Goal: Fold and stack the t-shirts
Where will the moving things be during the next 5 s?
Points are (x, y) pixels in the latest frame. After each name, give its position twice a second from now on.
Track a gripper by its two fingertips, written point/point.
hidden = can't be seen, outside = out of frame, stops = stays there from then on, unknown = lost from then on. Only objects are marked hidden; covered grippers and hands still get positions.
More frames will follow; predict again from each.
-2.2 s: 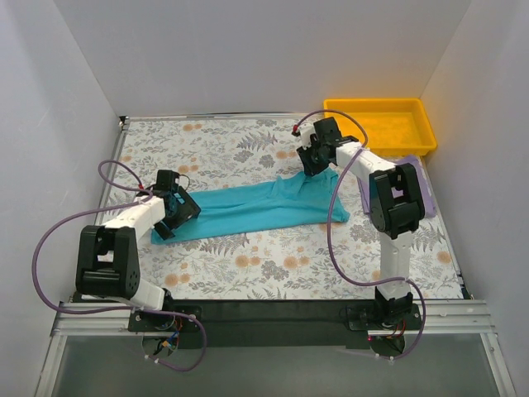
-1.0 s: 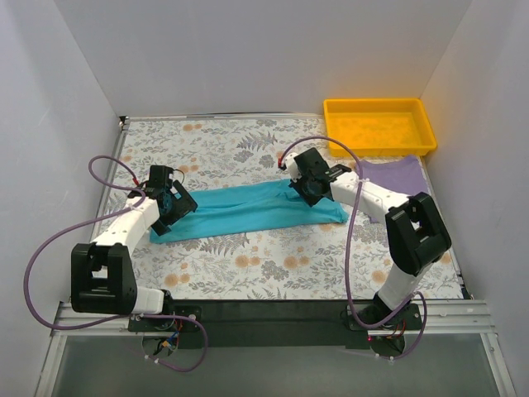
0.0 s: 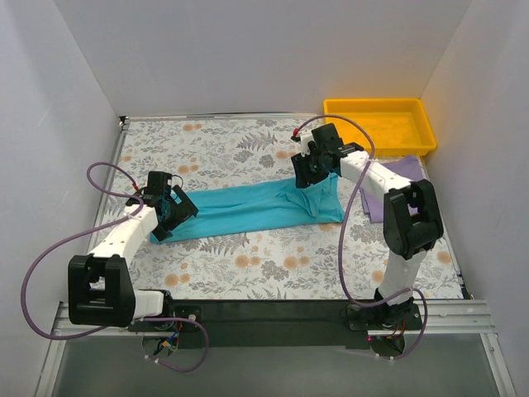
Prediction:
robot's left gripper: (171, 234)/(194, 215) (172, 235)/(195, 217) (174, 235)/(196, 217) (174, 235)/(196, 217) (176, 235)/(198, 216) (210, 219)/(232, 202) (257, 204)/(272, 195) (269, 205)/(279, 199) (274, 204)/(278, 202) (272, 201)/(274, 200) (263, 202)/(278, 195)
robot's right gripper: (296, 186)/(305, 181) (290, 194)/(297, 191) (291, 189)/(292, 189) (291, 181)/(292, 180) (282, 209)/(284, 207) (303, 194)/(312, 190) (316, 206)/(323, 208) (315, 206)/(320, 208) (317, 207)/(318, 207) (323, 191)/(324, 191) (321, 190)/(328, 192)

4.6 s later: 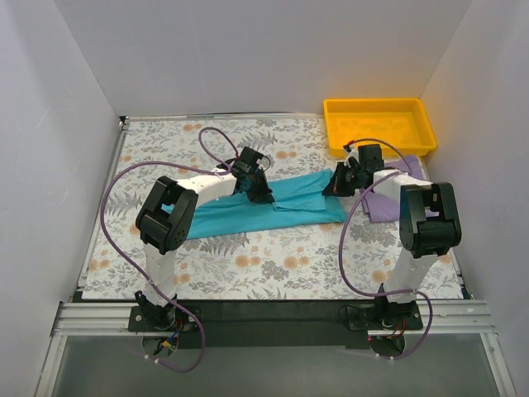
turquoise t-shirt: (257, 208) (257, 208) (257, 208) (257, 208) (256, 207) (248, 202) (239, 199) (239, 199) (243, 204) (262, 222) (268, 225)
robot's left gripper: (271, 201)/(274, 200) (259, 198)/(275, 191) (206, 217)/(221, 207) (178, 222)/(192, 209) (165, 234)/(177, 221) (171, 237)/(180, 222) (189, 263)/(198, 241) (158, 227)/(177, 206) (157, 228)/(177, 208) (180, 230)/(200, 214) (225, 242)/(243, 234)
robot's right gripper: (323, 192)/(323, 192) (321, 186)/(328, 188) (333, 209)/(340, 211) (346, 210)/(353, 212) (311, 213)/(321, 215) (306, 189)/(316, 189) (297, 162)/(307, 160) (216, 217)/(224, 209) (210, 242)/(218, 234) (264, 269)/(271, 259) (289, 217)/(304, 209)

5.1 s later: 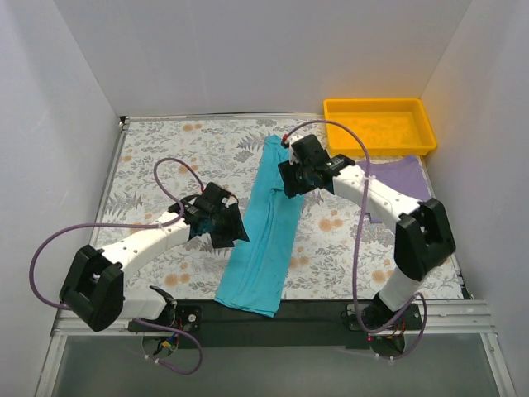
robot's left gripper: (234, 245)/(249, 239) (245, 251)/(259, 245) (252, 243)/(267, 233) (234, 225)/(252, 215) (219, 241)/(239, 234) (218, 243)/(238, 236) (216, 245)/(236, 238) (216, 247)/(236, 240) (219, 250)/(238, 243) (231, 251)/(247, 246) (241, 256)/(254, 252)
robot's right gripper: (286, 193)/(299, 188) (285, 180)/(297, 178) (279, 163)/(291, 159) (266, 175)/(273, 173) (266, 205)/(271, 204) (271, 212)/(275, 211) (270, 213)/(275, 212) (272, 212)/(273, 211) (267, 209)/(271, 208) (266, 211)/(272, 210) (274, 218)/(280, 217)

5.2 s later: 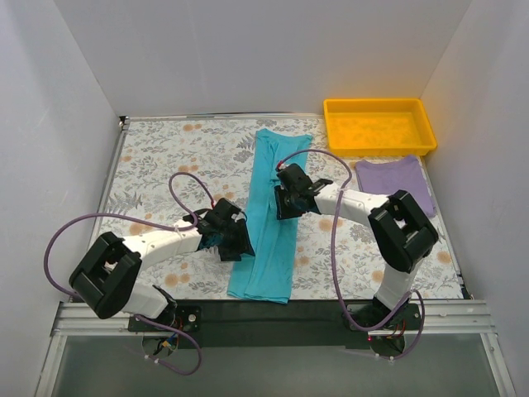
turquoise t-shirt: (273, 216) (273, 216) (273, 216) (286, 198) (279, 202) stops
robot's left gripper: (241, 258)/(255, 254) (243, 244)/(258, 239) (243, 232)/(255, 229) (257, 217)/(270, 212) (237, 240)/(260, 231) (236, 266)/(259, 259) (242, 278)/(261, 273) (249, 282)/(267, 278) (250, 282)/(264, 277) (253, 281)/(261, 279) (253, 282)/(256, 281)
robot's right gripper: (277, 217)/(284, 216) (291, 211)/(297, 210) (296, 212)/(300, 211) (312, 185)/(314, 185) (305, 222)/(318, 222) (306, 262)/(318, 262) (310, 268)/(318, 268) (313, 269)/(320, 268) (311, 269)/(321, 268) (311, 268)/(318, 267) (318, 270)/(319, 269)

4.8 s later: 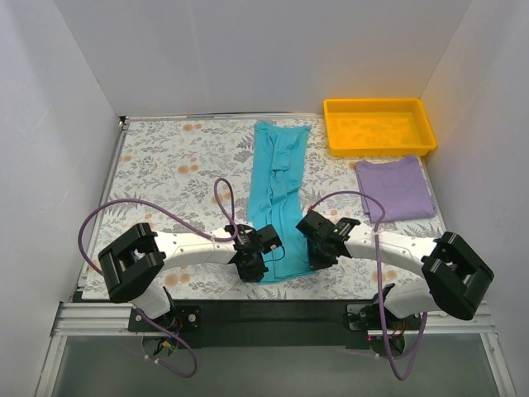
turquoise t-shirt: (279, 202) (280, 209) (280, 214) (280, 215) (281, 216) (281, 217) (282, 218) (283, 219) (284, 219) (283, 205) (282, 188)
robot's left gripper: (256, 280)/(259, 279) (245, 289)/(249, 288) (246, 293)/(249, 292) (246, 293)/(250, 292) (248, 296)/(251, 295) (253, 298)/(256, 297) (254, 298)/(257, 296) (254, 298)/(257, 297) (255, 297)/(259, 296) (256, 244)/(259, 242) (249, 189)/(251, 188)
robot's right gripper: (313, 268)/(315, 267) (322, 275)/(323, 275) (317, 285)/(325, 284) (305, 276)/(315, 276) (317, 286)/(318, 286) (313, 290)/(323, 291) (307, 288)/(319, 289) (311, 294)/(319, 295) (318, 297)/(319, 297) (314, 247)/(315, 247) (309, 189)/(310, 189)

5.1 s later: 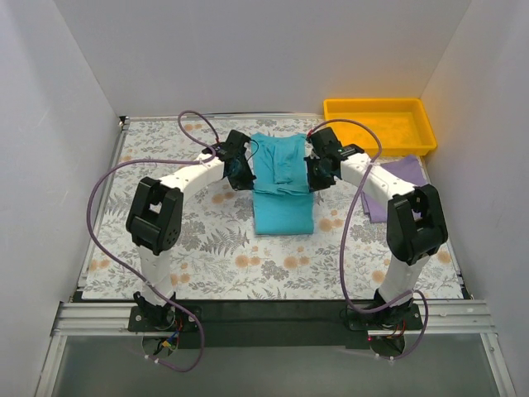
turquoise t-shirt: (282, 184) (282, 184) (282, 184) (282, 184) (282, 187) (272, 205) (272, 205) (272, 205) (272, 205) (270, 232) (269, 241)
robot's left gripper: (250, 188)/(253, 187) (246, 187)/(260, 181) (264, 197)/(271, 194) (267, 225)/(272, 224) (266, 230)/(271, 228) (241, 245)/(260, 236) (233, 255)/(254, 246) (235, 259)/(254, 253) (238, 259)/(248, 257) (256, 266)/(259, 266) (239, 305)/(243, 304)
robot's right gripper: (311, 189)/(312, 189) (306, 184)/(316, 183) (300, 184)/(306, 183) (288, 196)/(293, 195) (284, 164)/(290, 163) (295, 223)/(306, 222) (290, 249)/(304, 249) (287, 253)/(300, 253) (289, 255)/(292, 255) (284, 264)/(285, 264) (298, 295)/(299, 295)

